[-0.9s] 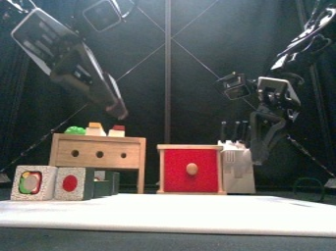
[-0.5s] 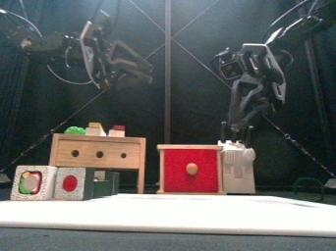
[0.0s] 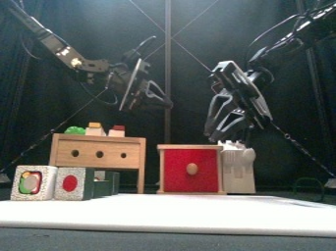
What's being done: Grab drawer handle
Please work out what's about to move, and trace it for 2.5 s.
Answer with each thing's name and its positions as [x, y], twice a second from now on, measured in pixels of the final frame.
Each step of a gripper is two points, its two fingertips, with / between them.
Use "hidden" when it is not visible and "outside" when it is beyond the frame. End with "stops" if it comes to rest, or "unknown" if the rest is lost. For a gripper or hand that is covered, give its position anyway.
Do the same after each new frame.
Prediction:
left gripper: [172, 104]/[170, 107] [177, 141]/[173, 143] [178, 145]/[174, 145] stops
right gripper: [206, 136]/[212, 141] [193, 154]/[201, 159] [186, 162]/[200, 167] [182, 165]/[202, 170] [182, 160]/[205, 164] [183, 169]/[207, 171]

